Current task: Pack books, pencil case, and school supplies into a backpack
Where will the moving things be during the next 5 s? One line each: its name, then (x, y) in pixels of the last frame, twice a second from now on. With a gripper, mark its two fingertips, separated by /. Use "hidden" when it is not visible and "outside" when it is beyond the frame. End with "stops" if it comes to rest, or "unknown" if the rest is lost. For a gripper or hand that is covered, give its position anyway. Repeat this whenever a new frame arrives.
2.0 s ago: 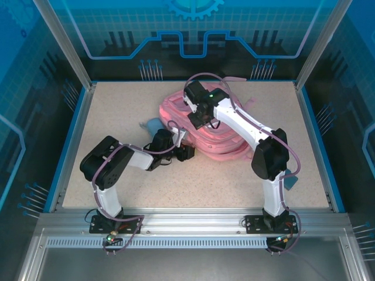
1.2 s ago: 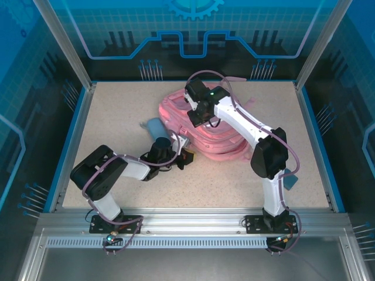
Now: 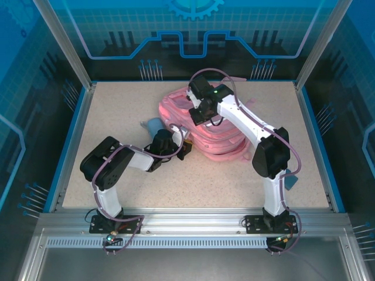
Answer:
robot's left gripper: (193, 141)/(193, 141) (193, 145)/(193, 145) (210, 155)/(210, 155) (221, 158)/(222, 158) (202, 157)/(212, 162) (191, 159)/(202, 155) (199, 148)/(206, 143) (195, 151)/(200, 145) (195, 148)/(200, 142) (197, 142)/(198, 142) (200, 131)/(200, 131)
robot's right gripper: (200, 117)/(200, 116) (200, 116)/(200, 116) (197, 118)/(197, 118) (196, 121)/(197, 121) (221, 123)/(234, 123) (229, 147)/(242, 146) (228, 147)/(241, 147) (226, 151)/(239, 149) (224, 150)/(237, 149) (220, 153)/(233, 151) (214, 155)/(224, 153)

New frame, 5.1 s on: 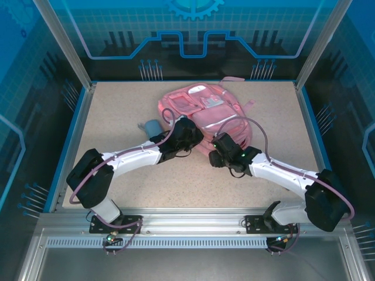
pink backpack: (205, 121) (205, 121) (205, 120) (204, 120) (198, 120) (193, 122) (192, 123) (192, 125) (191, 125) (186, 125) (184, 125)
light blue pencil case: (156, 135) (156, 135) (156, 135) (156, 135) (154, 135) (151, 135) (149, 136) (148, 136) (147, 136) (139, 135) (135, 135)
robot's left gripper: (200, 132)/(200, 131) (200, 132)/(200, 131) (200, 132)/(200, 131) (194, 134)/(194, 133) (164, 138)/(172, 131) (162, 150)/(169, 141) (170, 144)/(170, 144) (170, 143)/(170, 143) (159, 146)/(166, 141) (151, 153)/(159, 144) (162, 152)/(165, 147)
robot's right gripper: (215, 154)/(224, 152) (220, 153)/(222, 152) (222, 152)/(222, 152) (232, 150)/(232, 150) (206, 152)/(206, 152) (184, 153)/(184, 153) (184, 156)/(184, 156) (207, 155)/(207, 155) (206, 154)/(206, 154) (181, 157)/(181, 157) (177, 160)/(177, 160)

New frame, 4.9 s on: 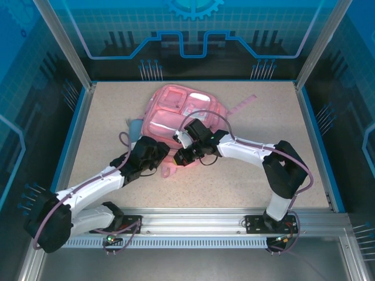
pink backpack: (183, 125) (184, 126) (182, 127) (184, 128) (187, 128) (188, 129) (188, 129) (189, 130) (190, 131) (190, 131) (188, 132)
robot's left gripper: (161, 152)/(166, 146) (165, 149)/(166, 149) (160, 150)/(161, 150) (159, 152)/(159, 152) (167, 146)/(178, 140) (164, 128)/(185, 128) (165, 127)/(185, 130) (185, 131)/(202, 142) (201, 132)/(213, 144) (204, 132)/(213, 142) (198, 134)/(201, 138)
robot's right gripper: (176, 160)/(176, 159) (190, 157)/(191, 157) (213, 149)/(213, 149) (223, 139)/(224, 139) (231, 127)/(242, 127) (217, 139)/(229, 144) (208, 147)/(214, 152) (220, 149)/(220, 150) (234, 140)/(245, 147) (239, 141)/(249, 148) (229, 128)/(241, 133)

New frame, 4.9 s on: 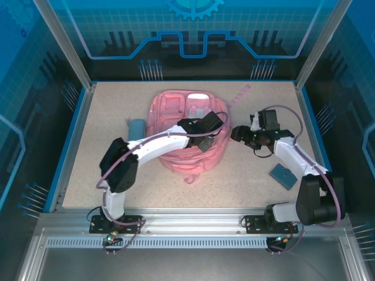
robot's left gripper: (202, 134)/(205, 138) (192, 137)/(195, 139) stops
robot's right gripper: (235, 134)/(246, 139) (213, 123)/(223, 127) (208, 123)/(217, 128) (213, 123)/(219, 127) (215, 124)/(220, 127) (217, 124)/(223, 128) (212, 126)/(219, 130) (213, 127)/(217, 130) (215, 128)/(218, 129) (216, 131)/(216, 131) (215, 136)/(216, 136)

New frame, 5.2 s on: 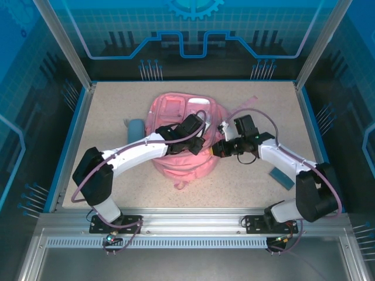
pink backpack: (186, 135) (192, 135) (192, 133) (193, 131) (194, 129) (194, 131) (194, 133) (192, 133) (189, 133) (186, 132) (186, 132)
robot's left gripper: (197, 137)/(198, 138) (196, 129)/(207, 133) (193, 135)/(202, 142) (197, 136)/(201, 140) (204, 135)/(204, 136) (203, 135)/(203, 135) (198, 139)/(198, 139) (195, 140)/(197, 141) (175, 143)/(187, 146) (179, 159)/(186, 159) (184, 160)/(184, 160)
robot's right gripper: (213, 150)/(213, 150) (223, 144)/(223, 144) (230, 133)/(230, 133) (230, 134)/(230, 134) (213, 152)/(213, 152) (216, 146)/(224, 148) (214, 124)/(222, 131) (210, 131)/(215, 136) (205, 133)/(207, 134) stops

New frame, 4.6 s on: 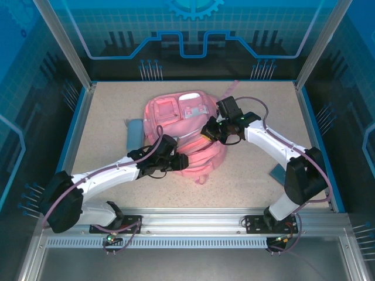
light blue pencil case: (135, 135) (135, 135) (135, 135) (136, 136) (136, 136) (136, 136) (136, 136) (137, 123) (159, 126) (181, 129) (210, 128)
robot's left gripper: (180, 160)/(186, 160) (184, 160)/(184, 160) (171, 155)/(171, 155) (168, 144)/(168, 144) (144, 135)/(162, 135) (124, 141)/(144, 137) (127, 140)/(142, 138) (130, 129)/(141, 127) (167, 129)/(176, 132) (177, 133)/(184, 138) (171, 130)/(187, 140)
robot's right gripper: (204, 132)/(205, 133) (206, 133)/(206, 133) (224, 132)/(224, 132) (227, 131)/(228, 131) (211, 135)/(217, 138) (206, 131)/(221, 138) (209, 130)/(225, 137) (210, 128)/(226, 135) (197, 120)/(210, 124) (188, 122)/(197, 126) (196, 120)/(201, 124)

